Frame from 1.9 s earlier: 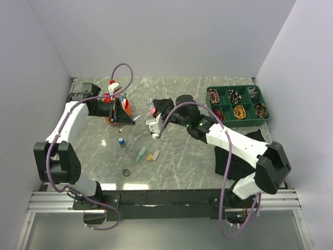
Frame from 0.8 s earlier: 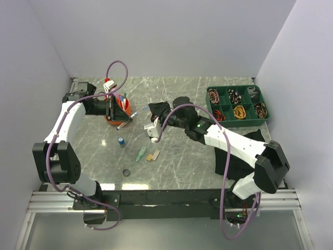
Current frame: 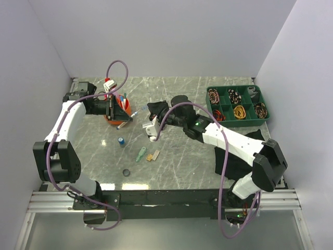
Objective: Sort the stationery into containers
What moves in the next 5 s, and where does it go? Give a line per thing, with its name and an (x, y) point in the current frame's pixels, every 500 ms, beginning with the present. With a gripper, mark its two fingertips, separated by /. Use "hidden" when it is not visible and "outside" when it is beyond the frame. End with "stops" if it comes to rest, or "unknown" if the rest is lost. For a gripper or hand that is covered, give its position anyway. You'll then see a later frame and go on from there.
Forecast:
robot's left gripper: (133, 119)/(133, 119) (133, 117)/(133, 117) (133, 117)/(133, 117) (133, 118)/(133, 118) (133, 118)/(133, 118) (135, 118)/(135, 118) (136, 119)/(136, 118) (136, 115)/(136, 115) (138, 109)/(138, 109) (140, 113)/(140, 113) (147, 111)/(147, 111)
robot's right gripper: (148, 107)/(148, 105) (146, 108)/(146, 107) (148, 107)/(147, 106) (148, 105)/(147, 104) (147, 107)/(146, 106) (146, 108)/(145, 106) (144, 109)/(143, 107) (143, 107)/(142, 106) (142, 102)/(142, 101) (138, 111)/(137, 109) (114, 121)/(113, 119)

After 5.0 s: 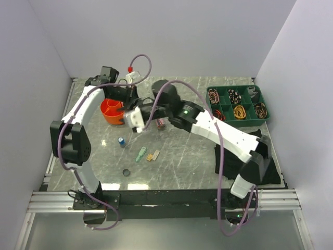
white pen with blue cap: hidden (133, 95) (134, 89) (136, 93) (135, 92) (136, 87) (135, 86) (132, 85) (129, 88) (127, 98) (125, 103)
robot's left gripper: (146, 110)/(146, 111) (135, 98)/(135, 98) (136, 90)/(136, 90) (141, 94)/(141, 94) (141, 92)/(141, 92) (138, 89)/(138, 90) (138, 88)/(138, 89) (118, 83)/(122, 86) (84, 91)/(98, 93) (81, 98)/(96, 99) (82, 100)/(96, 101)
robot's right gripper: (119, 120)/(116, 109) (151, 75)/(155, 70) (145, 84)/(146, 82) (139, 83)/(140, 80) (136, 87)/(137, 85) (137, 85)/(137, 85) (136, 83)/(137, 83) (135, 77)/(135, 76) (130, 89)/(130, 89) (126, 95)/(126, 94) (121, 99)/(122, 98)

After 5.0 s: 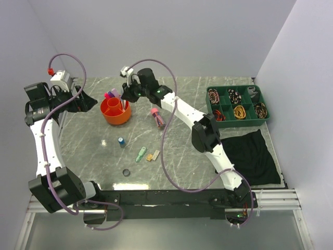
white pen with blue cap: (125, 103) (125, 104) (125, 104) (126, 103) (128, 103) (132, 105) (135, 106) (136, 105) (137, 105) (144, 107) (162, 110)
orange round organizer: (116, 111) (116, 111) (116, 111) (117, 111) (119, 111) (123, 114) (127, 115) (128, 114) (129, 114) (136, 115) (152, 117)
clear tube with pink cap: (158, 118) (158, 118) (158, 118) (158, 118) (158, 118) (158, 118) (158, 118) (158, 116) (159, 115) (166, 107) (170, 95)
robot's left gripper: (82, 100)/(96, 101) (78, 105)/(92, 100) (88, 113)/(101, 106) (94, 112)/(107, 106) (107, 107)/(107, 107) (113, 111)/(113, 111) (113, 112)/(113, 112) (114, 110)/(114, 110) (114, 110)/(114, 110) (123, 114)/(123, 114) (139, 110)/(141, 110)
robot's right gripper: (121, 98)/(122, 97) (123, 105)/(127, 100) (127, 97)/(132, 92) (144, 89)/(145, 88) (155, 104)/(161, 100) (157, 114)/(164, 110) (150, 118)/(157, 114) (152, 116)/(159, 112) (154, 118)/(160, 115) (163, 111)/(170, 109) (164, 94)/(171, 92)

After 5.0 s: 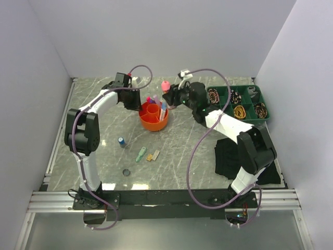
white pen with blue cap: (163, 111) (171, 113) stops
orange round organizer: (153, 117) (160, 118) stops
clear tube with pink cap: (169, 95) (160, 92) (157, 100) (156, 101) (156, 101) (156, 102) hidden (159, 112) hidden hidden hidden
robot's left gripper: (140, 110)/(143, 110) (131, 103)/(146, 104) (120, 89)/(135, 89) (126, 91)/(140, 90) (134, 94)/(147, 93) (137, 94)/(150, 93) (137, 91)/(150, 91) (105, 99)/(123, 101) (111, 127)/(123, 132) (116, 134)/(125, 138) (117, 135)/(125, 139)
robot's right gripper: (163, 95)/(170, 92) (154, 91)/(161, 87) (151, 101)/(157, 97) (151, 100)/(158, 97) (151, 101)/(157, 97) (150, 102)/(157, 98) (150, 104)/(159, 98) (153, 117)/(156, 107) (157, 130)/(159, 120) (157, 137)/(158, 126) (157, 135)/(158, 125)

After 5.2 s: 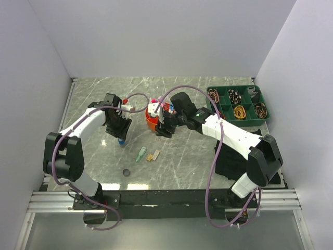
small blue and grey cylinder: (121, 142) (121, 142) (122, 145) (122, 154) (124, 167) (124, 169) (124, 170) (124, 170) (125, 169) (123, 167) (124, 158)
round grey cap: (126, 172) (126, 172) (126, 172) (126, 172) (126, 172) (126, 172) (126, 172) (126, 172) (126, 171) (125, 169) (125, 160)
robot's left gripper: (118, 137)/(125, 140) (119, 139)/(125, 141) (119, 141)/(123, 143) (123, 150)/(126, 154) (121, 162)/(123, 166) (122, 163)/(124, 166) (121, 164)/(124, 168) (122, 165)/(125, 169) (123, 164)/(126, 168) (120, 162)/(123, 165) (119, 161)/(122, 165)
robot's right gripper: (156, 134)/(157, 124) (156, 133)/(157, 123) (159, 131)/(160, 122) (178, 120)/(182, 111) (180, 122)/(185, 114) (180, 126)/(185, 117) (180, 125)/(185, 117) (179, 126)/(185, 118) (181, 128)/(186, 120) (182, 129)/(187, 121) (183, 130)/(189, 122)

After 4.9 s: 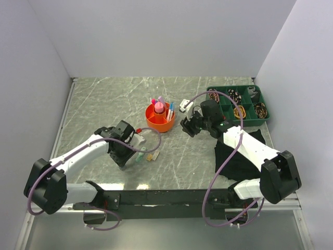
small blue and grey cylinder: (122, 166) (135, 124) (143, 107) (150, 109) (151, 112) stops
round grey cap: (123, 168) (136, 126) (145, 108) (151, 110) (151, 114) (151, 115) (151, 115) (151, 115) (151, 115) (151, 115) hidden
beige rectangular eraser: (156, 155) (156, 155) (156, 155) (156, 155) (156, 155) (156, 155) (156, 155) (156, 155) (156, 156) (159, 145) hidden
robot's left gripper: (120, 162)/(123, 165) (131, 117)/(134, 121) (141, 101)/(145, 105) (149, 104)/(152, 107) (147, 106)/(154, 112) (105, 95)/(121, 100) (89, 121)/(105, 122) (86, 118)/(102, 118) (88, 119)/(104, 119) (92, 127)/(107, 125) (92, 125)/(107, 123)
robot's right gripper: (183, 129)/(188, 122) (184, 121)/(189, 113) (184, 120)/(190, 112) (185, 120)/(191, 113) (186, 121)/(191, 113) (172, 136)/(170, 125) (170, 151)/(163, 143) (160, 156)/(153, 151) (159, 157)/(157, 155) (161, 145)/(160, 145) (162, 122)/(161, 120)

